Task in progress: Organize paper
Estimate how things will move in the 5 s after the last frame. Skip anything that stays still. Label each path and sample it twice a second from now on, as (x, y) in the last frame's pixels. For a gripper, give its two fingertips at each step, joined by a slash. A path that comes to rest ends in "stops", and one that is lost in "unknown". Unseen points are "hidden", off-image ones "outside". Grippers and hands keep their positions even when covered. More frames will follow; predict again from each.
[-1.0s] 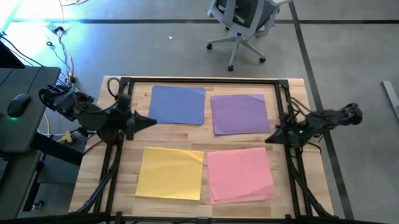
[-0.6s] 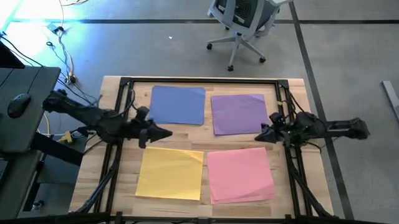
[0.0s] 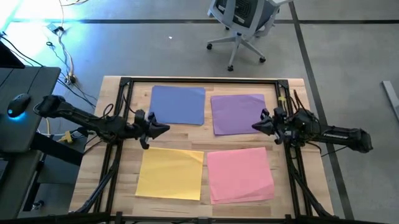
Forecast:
robot's left gripper: (170, 128)/(170, 128) (170, 133)/(170, 133) (163, 131)/(163, 131) (158, 118)/(158, 118) (155, 111)/(155, 111) (155, 111)/(155, 111) (155, 111)/(155, 111) (155, 111)/(155, 111) (155, 111)/(155, 111) (157, 133)/(157, 133) (158, 133)/(158, 133)
robot's right gripper: (252, 126)/(252, 126) (249, 129)/(249, 129) (248, 133)/(248, 133) (253, 130)/(253, 130) (253, 130)/(253, 130) (254, 138)/(254, 138) stops

